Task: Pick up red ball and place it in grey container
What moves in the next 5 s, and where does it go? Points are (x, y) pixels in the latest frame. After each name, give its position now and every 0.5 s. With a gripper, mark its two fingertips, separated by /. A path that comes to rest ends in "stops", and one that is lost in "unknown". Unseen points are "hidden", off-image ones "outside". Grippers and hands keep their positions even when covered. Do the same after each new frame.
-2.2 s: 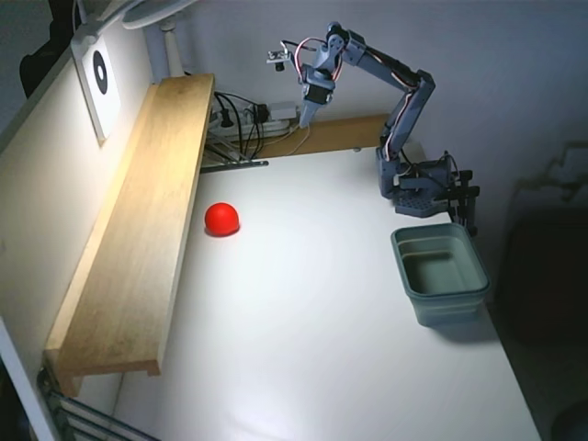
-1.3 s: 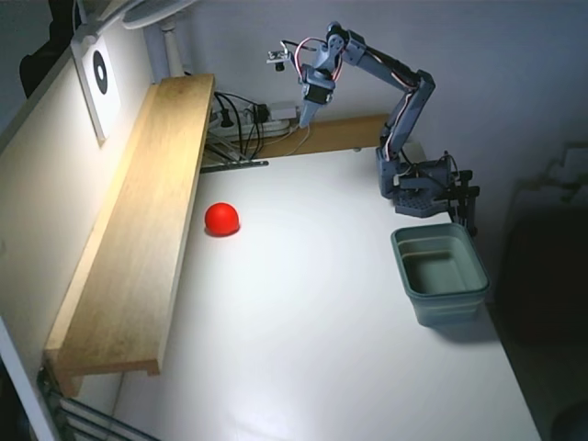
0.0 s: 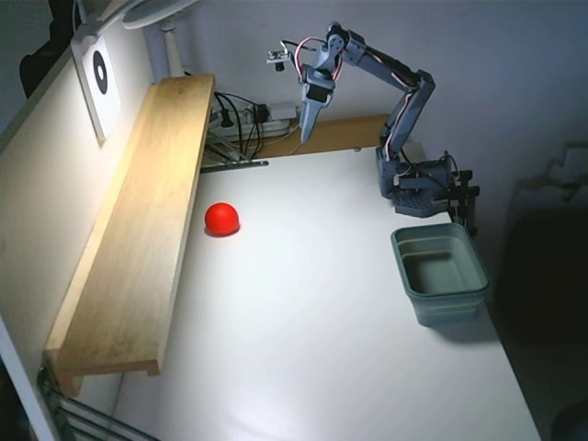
gripper: (303, 142)/(300, 126) (309, 161)/(306, 145) (315, 180)/(312, 164) (318, 197)/(315, 180) (312, 203)/(310, 186) (308, 209)/(305, 192) (304, 216)/(300, 197) (294, 211)/(291, 194) (291, 212)/(286, 193) (289, 218)/(284, 199) (285, 225)/(281, 206)

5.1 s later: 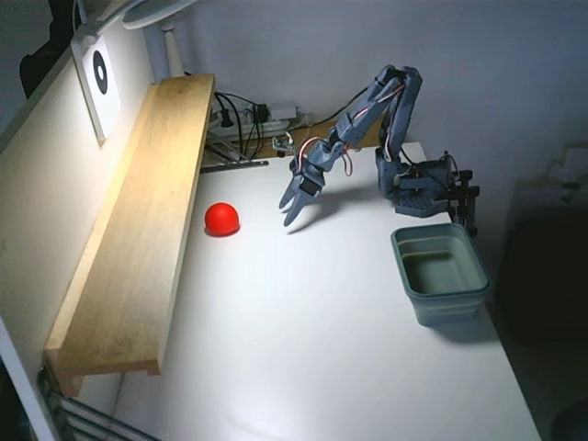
red ball: (221, 219) (221, 219) (221, 219) (221, 219) (217, 219) (215, 219) (230, 216) (263, 209) (280, 200) (276, 178) (267, 148)
gripper: (285, 226)/(280, 208) (267, 231)/(263, 212) (249, 236)/(245, 216) (233, 240)/(229, 220) (220, 240)/(218, 220) (214, 239)/(212, 219) (228, 237)/(226, 216) (263, 230)/(258, 210) (280, 220)/(275, 201) (277, 198)/(271, 179) (267, 169)/(261, 151)

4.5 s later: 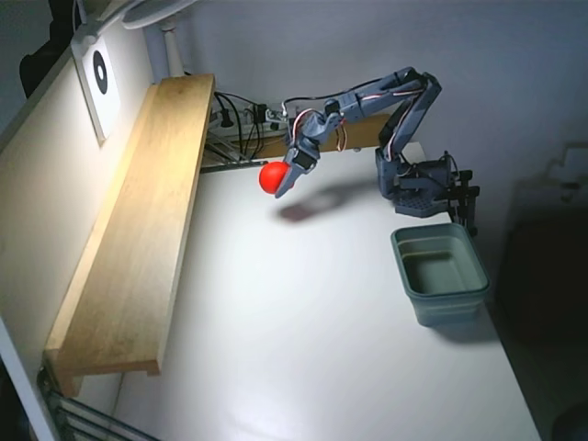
red ball: (276, 178) (267, 148) (280, 160) (321, 177) (379, 190) (424, 194) (440, 203) (429, 243) (429, 269) (442, 275) (437, 278)
gripper: (277, 198)/(271, 179) (267, 169)/(261, 151) (285, 181)/(273, 165) (334, 197)/(312, 186) (397, 209)/(365, 204) (443, 211)/(408, 211) (460, 219)/(423, 221) (473, 221)/(426, 227) (473, 220)/(419, 228) (461, 223)/(408, 228) (399, 208)/(363, 207)

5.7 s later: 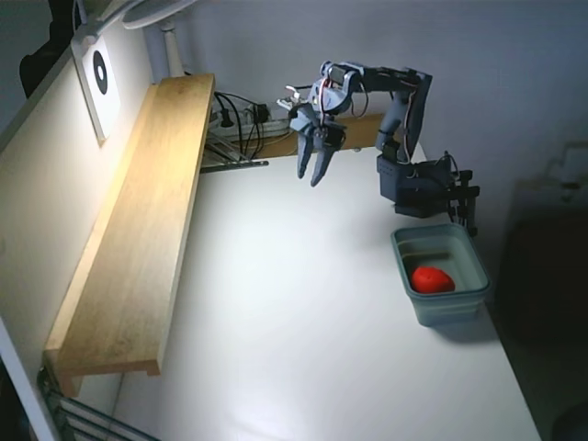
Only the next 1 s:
gripper: (312, 186)/(300, 178) (306, 161)/(299, 155) (300, 136)/(298, 131)

